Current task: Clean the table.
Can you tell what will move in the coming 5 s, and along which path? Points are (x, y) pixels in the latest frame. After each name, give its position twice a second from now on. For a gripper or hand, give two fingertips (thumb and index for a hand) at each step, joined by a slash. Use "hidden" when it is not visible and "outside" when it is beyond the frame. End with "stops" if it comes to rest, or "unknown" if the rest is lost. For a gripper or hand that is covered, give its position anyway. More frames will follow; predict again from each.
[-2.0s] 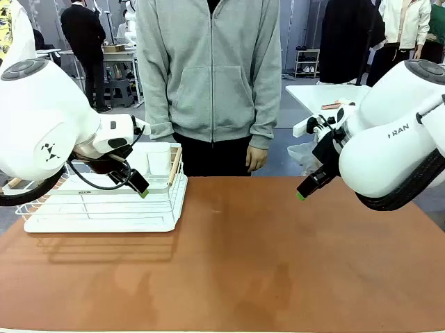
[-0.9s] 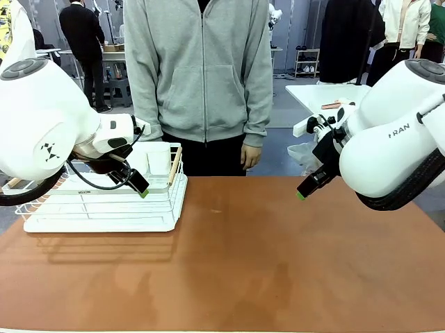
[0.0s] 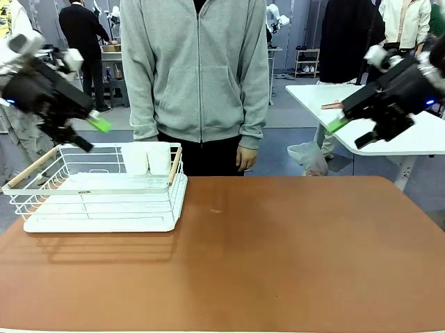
pink-handled lint roller: (341, 104) (341, 104) (341, 104) (341, 104) (341, 104) (341, 104) (341, 104) (344, 101) (353, 94) (329, 92) (273, 101)
hand on the left: (156, 160)/(150, 168) (155, 160)/(149, 168) (154, 160)/(148, 168) (154, 160)/(149, 168) (156, 161)/(150, 169) outside (215, 169)/(210, 176) (242, 158)/(238, 165) (239, 157)/(235, 164) (223, 161)/(219, 167) outside
hand on the right: (237, 165)/(239, 171) (236, 166)/(238, 171) (235, 166)/(237, 171) (236, 165)/(238, 171) (238, 164)/(241, 169) (262, 133)/(266, 139) (300, 103)/(305, 108) (329, 96)/(335, 98) (343, 89)/(349, 91) (334, 83)/(333, 92) (275, 95)/(270, 105)
robot's left gripper: (105, 131)/(92, 149) (14, 111)/(7, 145) outside outside stops
robot's right gripper: (360, 145)/(336, 128) (420, 150)/(404, 116) outside outside outside stops

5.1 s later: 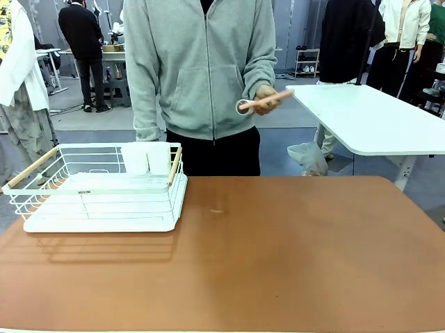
pink-handled lint roller: (260, 103) (303, 111) (346, 119) (362, 124) (360, 123) (359, 125) (359, 125) (360, 126) (361, 127) (361, 128) (364, 129)
hand on the right: (261, 98)/(255, 108) (308, 104)/(307, 113) (355, 109)/(359, 118) (372, 113)/(379, 122) (370, 113)/(378, 121) (369, 116)/(377, 124) (370, 115)/(378, 124) (371, 115)/(380, 124) (371, 117)/(380, 125) stops
robot's right gripper: outside outside outside outside outside outside/(432, 88) (430, 127)/(410, 85) (412, 131)/(395, 90) (403, 135)/(387, 96) (386, 126)/(382, 114) (384, 122)/(384, 120)

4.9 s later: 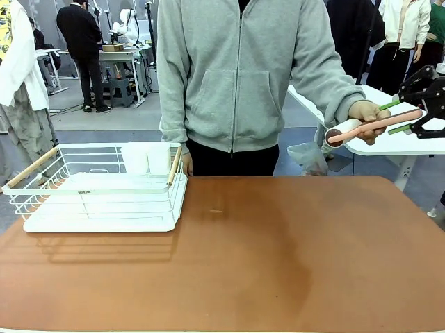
white wire dish rack: (102, 189) (102, 189) (102, 189) (102, 189) (102, 189) (102, 189) (102, 189) (101, 186) (100, 184) (120, 152) (184, 124)
hand on the left: (192, 174)/(186, 178) (193, 174)/(187, 178) (193, 174)/(187, 178) (192, 174)/(186, 178) (177, 169)/(171, 176) (130, 168)/(123, 175) (75, 169)/(68, 176) (68, 171)/(59, 182) (61, 173)/(50, 188) (83, 141)/(71, 156) (133, 120)/(121, 135)
hand on the right: (374, 119)/(381, 128) (375, 118)/(381, 128) (375, 119)/(381, 129) (288, 159)/(295, 164) (249, 172)/(253, 176) (238, 173)/(242, 177) (232, 172)/(236, 176) (209, 171)/(213, 183) (187, 171)/(190, 191) (201, 146)/(206, 166) (248, 120)/(259, 134)

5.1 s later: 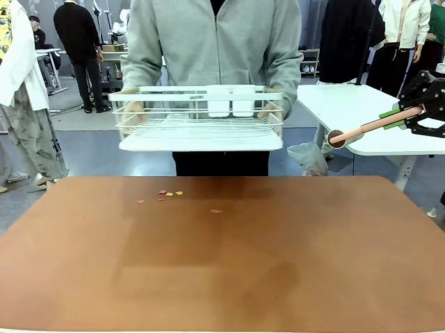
white wire dish rack: (199, 119) (227, 118) (232, 114) (232, 110) (228, 106) (220, 101) (213, 96) (222, 95) stops
pink-handled lint roller: (364, 129) (364, 129) (364, 129) (364, 129) (353, 132) (335, 136) (317, 140) (299, 147) (293, 150) (275, 157) (251, 168)
hand on the left: (144, 117)/(132, 132) (171, 111)/(161, 129) (182, 109)/(171, 125) (183, 107)/(172, 122) (180, 104)/(169, 118) (175, 100)/(165, 113) (171, 96)/(162, 108) (180, 94)/(171, 107) stops
hand on the right: (259, 115)/(271, 128) (281, 113)/(289, 126) (284, 112)/(292, 123) (283, 109)/(291, 119) (276, 105)/(284, 116) (267, 101)/(275, 112) (259, 96)/(266, 108) (267, 95)/(274, 107) (269, 95)/(277, 106) (270, 95)/(277, 106) outside
robot's right gripper: (385, 127)/(382, 118) (385, 127)/(382, 118) (385, 127)/(382, 118) (385, 127)/(382, 118) (385, 127)/(382, 118) (376, 131)/(372, 123) (332, 131)/(326, 126) (313, 139)/(308, 135) (314, 138)/(308, 133) (277, 151)/(272, 147) (243, 165)/(239, 161)

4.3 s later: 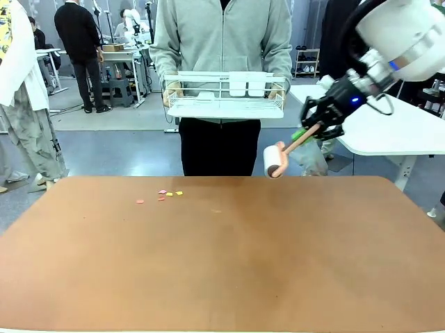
pink-handled lint roller: (284, 153) (261, 164) (237, 174) (218, 183) (208, 184) (198, 185) (188, 187) (168, 188) (149, 188) (138, 186) (137, 174)
red paper scrap: (161, 199) (161, 199) (161, 199) (161, 199) (161, 199) (161, 199) (161, 199) hidden (143, 187) hidden hidden
pink paper scrap: (163, 191) (163, 191) (163, 191) (163, 191) (163, 191) (163, 191) (163, 191) hidden (145, 182) hidden hidden
robot's right gripper: (300, 144)/(295, 139) (253, 161)/(248, 156) (233, 173)/(228, 169) (231, 175)/(226, 171) (228, 178)/(223, 174) (217, 177)/(213, 173) (202, 180)/(198, 176) (182, 182)/(178, 178) (163, 184)/(158, 179) (151, 184)/(147, 179) (151, 172)/(148, 167)

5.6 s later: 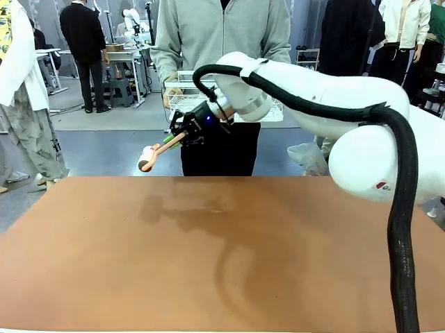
white wire dish rack: (226, 96) (231, 97) (235, 97) (235, 98) (233, 99) (222, 100) (215, 107) (214, 132) (213, 160) (213, 181) (212, 188)
pink-handled lint roller: (156, 154) (188, 146) (276, 171) (330, 189) (314, 179) stops
red paper scrap: hidden hidden (259, 179) (311, 198) (296, 187) stops
hand on the left: (182, 94)/(172, 108) (186, 95)/(177, 109) (190, 95)/(180, 109) (191, 95)/(181, 109) (188, 96)/(179, 110) (177, 96)/(167, 111) (167, 105)/(157, 119) (159, 125)/(151, 139) (151, 147)/(146, 163) (145, 162)/(141, 176) (142, 166)/(137, 174)
hand on the right: outside (275, 94)/(282, 107) outside (280, 96)/(288, 109) (278, 96)/(286, 110) (268, 98)/(276, 110) (263, 103)/(271, 115) (270, 123)/(276, 136) (279, 147)/(284, 161) (286, 162)/(290, 175) (288, 165)/(293, 172)
robot's right gripper: (169, 148)/(165, 143) (200, 135)/(195, 131) (292, 153)/(285, 151) (341, 171)/(332, 168) (327, 163)/(319, 160) stops

